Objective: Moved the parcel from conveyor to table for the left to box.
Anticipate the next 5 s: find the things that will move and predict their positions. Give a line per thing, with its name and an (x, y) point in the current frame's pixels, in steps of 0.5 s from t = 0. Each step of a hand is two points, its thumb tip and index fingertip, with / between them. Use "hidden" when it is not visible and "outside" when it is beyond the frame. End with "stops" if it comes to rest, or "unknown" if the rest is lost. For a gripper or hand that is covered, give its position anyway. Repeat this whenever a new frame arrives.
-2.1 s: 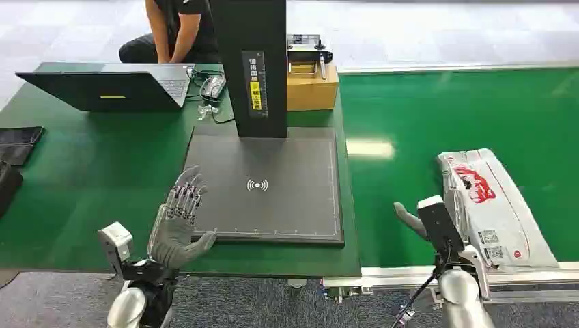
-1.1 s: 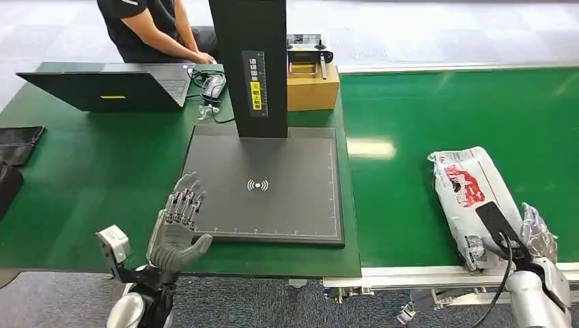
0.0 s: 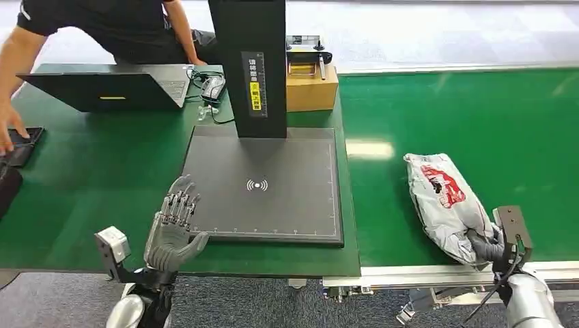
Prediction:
white plastic parcel with red print: (450, 207) (444, 199) (431, 170) (362, 169) (312, 189) (321, 170) (314, 156) (277, 165) (262, 183) (267, 193) (270, 192)
left robot hand: (206, 234)/(189, 175) (205, 234)/(188, 176) (210, 235)/(192, 176) (213, 233)/(195, 173) (216, 232)/(200, 171) (218, 233)/(203, 172) (223, 234)/(208, 171) (227, 226)/(216, 165) (235, 225)/(225, 164) stops
right robot hand: (470, 234)/(493, 227) (464, 225)/(486, 213) (456, 206)/(481, 187) (401, 193)/(415, 173) (351, 190)/(355, 167) (353, 170)/(359, 150) (348, 158)/(358, 135) (321, 164)/(329, 141) (302, 185)/(306, 153) (302, 199)/(303, 146) (312, 190)/(319, 134)
human hand on the left: (28, 137)/(12, 150) (27, 150)/(5, 161) (28, 150)/(6, 158) (28, 150)/(6, 157) (33, 135)/(13, 143) (54, 63)/(45, 72) (167, 53)/(163, 60) (159, 53)/(154, 60) (152, 44)/(147, 52) outside (142, 34)/(134, 41)
human hand on the right: (198, 60)/(206, 64) (199, 59)/(208, 64) (204, 57)/(212, 62) (204, 52)/(210, 59) (202, 52)/(208, 58) (194, 60)/(202, 63) (185, 61)/(188, 67) (171, 61)/(169, 66) (161, 60)/(157, 65) outside (166, 58)/(163, 63)

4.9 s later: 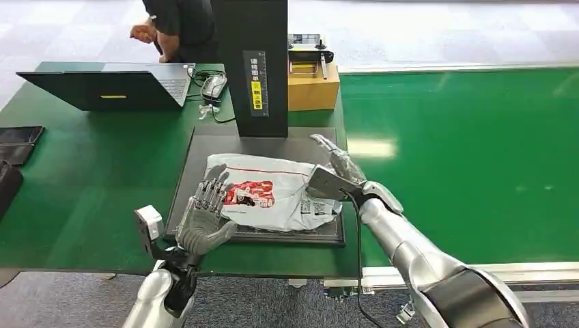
white plastic parcel with red print: (270, 192) (273, 192) (273, 192) (273, 192) (273, 192) (273, 192) (273, 192) (273, 192) (269, 190) (257, 188) (221, 188)
left robot hand: (235, 223)/(225, 164) (230, 228)/(220, 171) (224, 233)/(213, 174) (225, 234)/(210, 174) (222, 233)/(205, 173) (230, 235)/(205, 173) (255, 227)/(236, 157) (279, 221)/(307, 152) (301, 220)/(318, 174) (287, 208)/(291, 179) (250, 197)/(247, 177)
right robot hand: (308, 190)/(312, 136) (332, 187)/(348, 124) (379, 235)/(415, 175) (377, 246)/(413, 186) (376, 246)/(411, 186) (376, 244)/(409, 185) (374, 237)/(405, 178) (371, 231)/(403, 172) (365, 235)/(396, 178) (363, 240)/(393, 184) (362, 240)/(392, 185)
human hand on the left: (139, 29)/(130, 36) (151, 53)/(150, 61) (153, 56)/(148, 63) (146, 59)/(140, 64) (148, 60)/(141, 66) (140, 60)/(133, 66) (130, 45)/(126, 52) (138, 27)/(137, 34) outside outside outside
human hand on the right: (163, 57)/(160, 63) (178, 61)/(176, 66) (194, 60)/(201, 63) outside outside (192, 60)/(198, 64) (183, 60)/(185, 66) (174, 61)/(172, 67) (168, 60)/(164, 66) stops

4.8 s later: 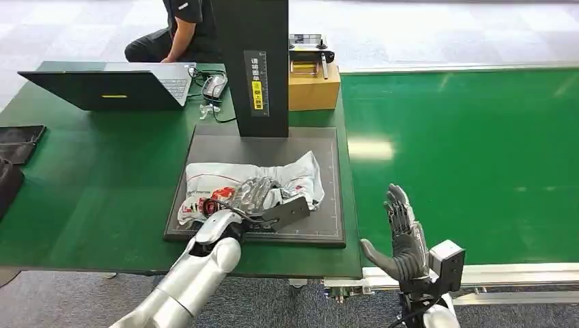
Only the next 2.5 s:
white plastic parcel with red print: (252, 188) (175, 187) (98, 186) (82, 188) (100, 191) (100, 191)
left robot hand: (276, 204)/(278, 183) (212, 187)/(202, 168) (148, 170)/(125, 154) (119, 162)/(87, 136) (122, 163)/(82, 123) (152, 172)/(105, 128)
human hand on the left: outside outside (61, 56)/(45, 50) (61, 59)/(45, 57) (60, 61)/(44, 66) (59, 61)/(44, 65)
human hand on the right: (166, 60)/(161, 64) (174, 60)/(172, 65) (182, 61)/(183, 66) (189, 60)/(195, 65) (194, 59)/(202, 63) (186, 61)/(190, 66)

